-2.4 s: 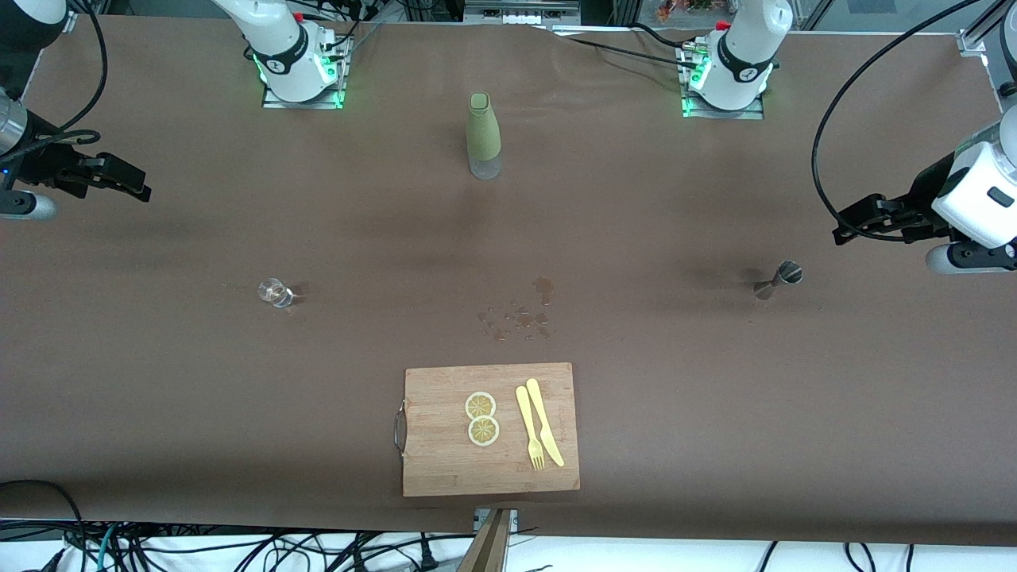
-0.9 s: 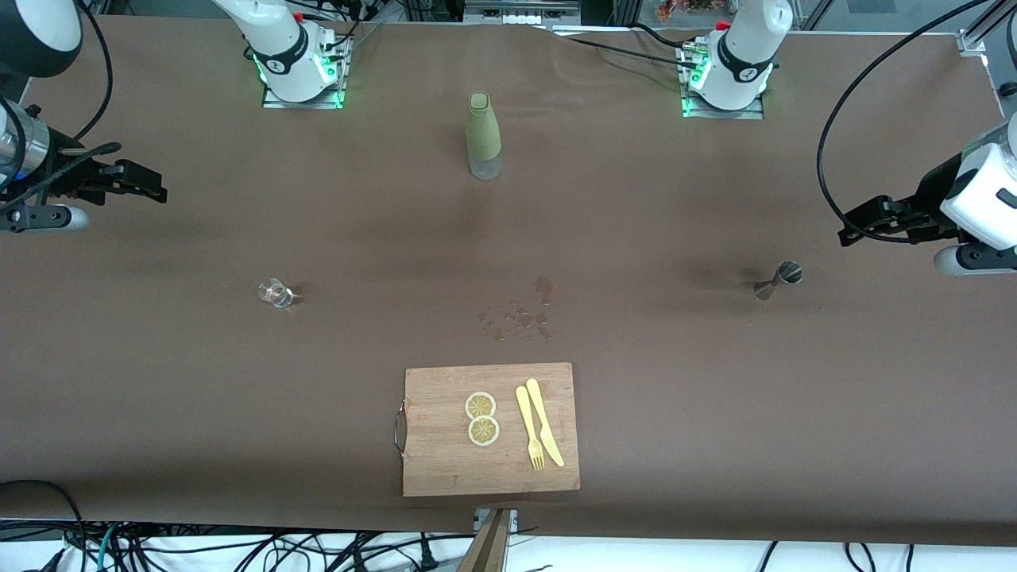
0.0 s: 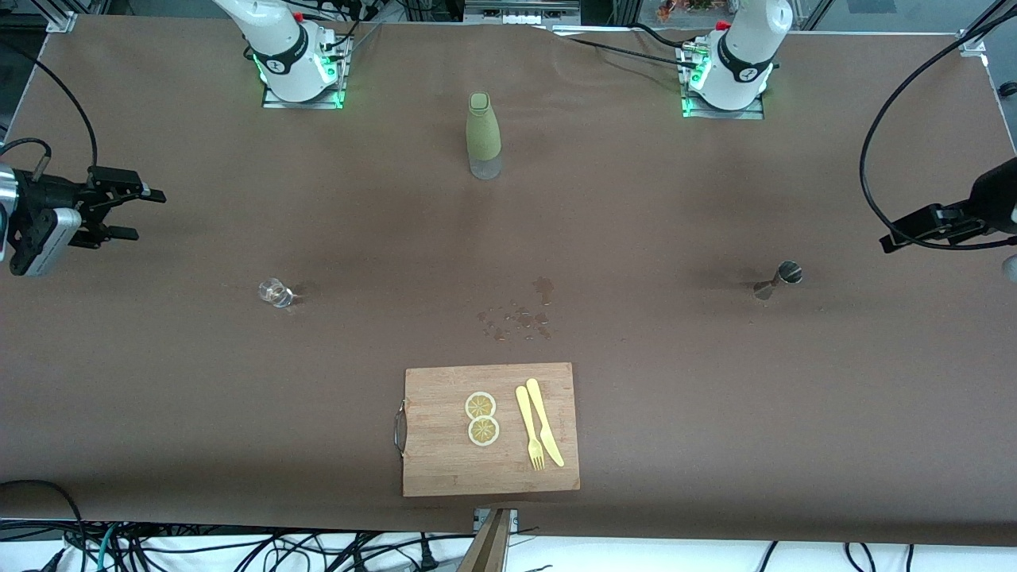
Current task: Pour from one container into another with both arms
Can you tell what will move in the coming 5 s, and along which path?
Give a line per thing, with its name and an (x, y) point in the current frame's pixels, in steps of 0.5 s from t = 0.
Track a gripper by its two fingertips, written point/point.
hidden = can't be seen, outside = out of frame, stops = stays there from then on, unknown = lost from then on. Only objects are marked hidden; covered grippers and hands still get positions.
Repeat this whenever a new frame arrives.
small clear glass: (277, 294) (277, 294) (277, 294) (277, 294) (277, 294) (277, 294) (279, 293) (283, 291) (307, 297) (372, 302) (413, 317)
metal jigger: (779, 281) (779, 281) (779, 281) (779, 281) (779, 281) (779, 281) (779, 280) (779, 279) (779, 277) (777, 282) (748, 297)
robot's left gripper: (885, 245)/(944, 237) (967, 222)/outside (976, 211)/(995, 241) (903, 223)/(911, 267) (839, 243)/(848, 284) (791, 256)/(798, 296) (774, 257)/(779, 297) (769, 262)/(773, 295) (769, 274)/(770, 283) (769, 282)/(771, 291) (736, 297)/(737, 307)
robot's right gripper: (137, 233)/(162, 199) (162, 267)/(175, 225) (198, 295)/(205, 251) (237, 312)/(243, 270) (274, 315)/(278, 275) (292, 313)/(295, 275) (300, 298)/(301, 286) (305, 291)/(305, 285) (335, 300)/(334, 294) (402, 301)/(400, 295) (447, 316)/(446, 309)

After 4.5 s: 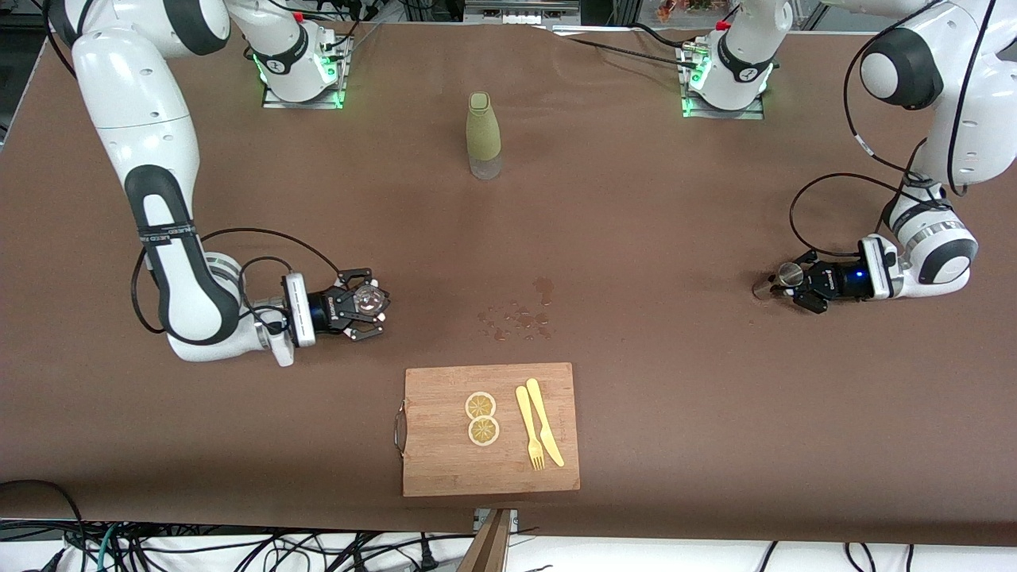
small clear glass: (369, 300) (410, 317) (442, 311) (474, 305) (492, 301) (505, 297) (518, 293) (521, 291) (522, 291) (527, 289) (493, 289)
metal jigger: (779, 281) (753, 296) (680, 304) (606, 312) (574, 311) (558, 306) (541, 301) (536, 299) (536, 299) (537, 301) (564, 308)
robot's left gripper: (769, 281)/(771, 290) (742, 296)/(742, 305) (648, 306)/(647, 316) (591, 313)/(590, 323) (542, 299)/(541, 309) (534, 297)/(534, 307) (528, 296)/(527, 306) (526, 295)/(525, 305) (526, 296)/(526, 305) (527, 296)/(526, 306) (540, 306)/(539, 316)
robot's right gripper: (399, 300)/(397, 293) (443, 316)/(442, 309) (484, 313)/(483, 306) (496, 308)/(496, 300) (514, 305)/(514, 298) (525, 299)/(525, 292) (527, 294)/(527, 287) (525, 295)/(525, 288) (525, 295)/(525, 288) (534, 291)/(534, 284) (526, 288)/(526, 281)

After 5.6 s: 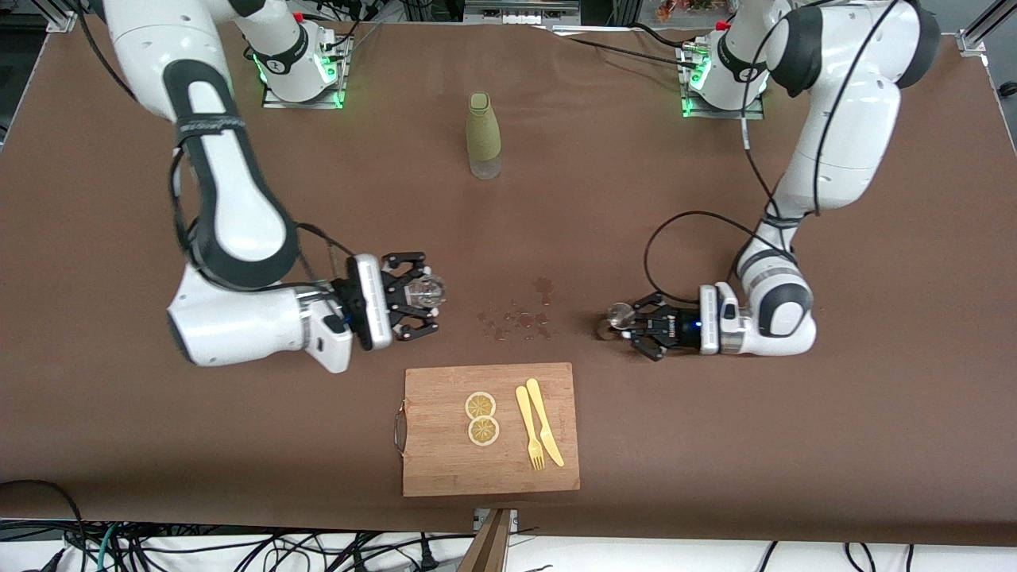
small clear glass: (426, 292) (365, 305) (304, 317) (245, 329) (259, 327) (273, 325) stops
metal jigger: (615, 319) (674, 304) (732, 288) (790, 273) stops
robot's left gripper: (612, 319)/(612, 329) (710, 308)/(711, 318) (765, 285)/(765, 294) (780, 273)/(781, 282) (782, 271)/(783, 283) (835, 254)/(839, 291) (929, 248)/(937, 287) (964, 249)/(986, 280) (956, 232)/(1003, 250) (952, 218)/(1014, 237) (886, 215)/(952, 216)
robot's right gripper: (446, 293)/(445, 285) (345, 304)/(343, 297) (295, 319)/(294, 312) (274, 336)/(275, 330) (300, 330)/(301, 324) (298, 337)/(303, 315) (276, 346)/(288, 307) (221, 341)/(233, 299) (179, 321)/(190, 279) (124, 279)/(152, 246) (70, 218)/(120, 200)

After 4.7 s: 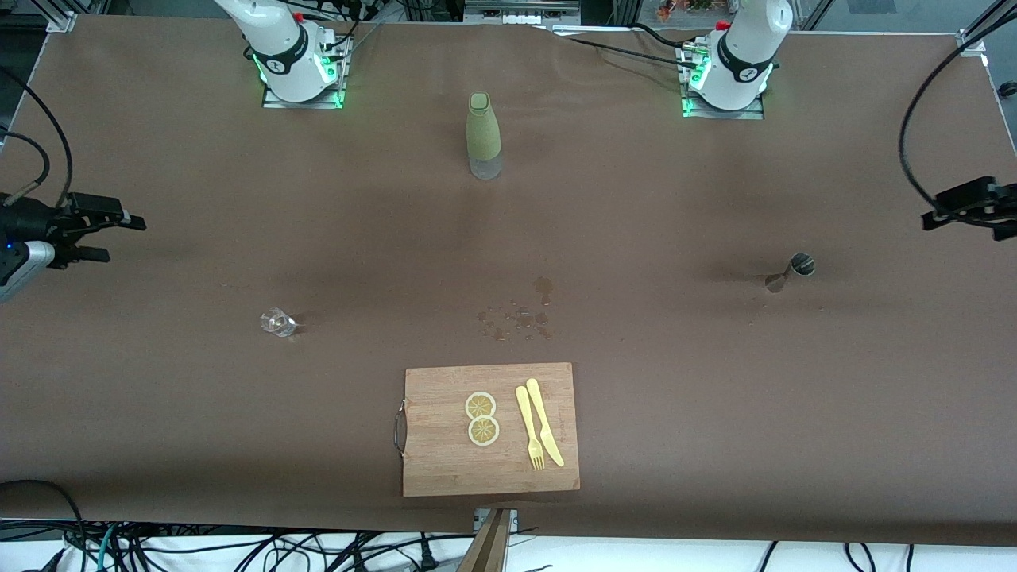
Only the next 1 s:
robot's left gripper: (924, 223)/(989, 231) (884, 210)/(949, 211) (884, 212)/(949, 212)
robot's right gripper: (108, 255)/(142, 226) (64, 198)/(122, 188) (82, 189)/(142, 189)

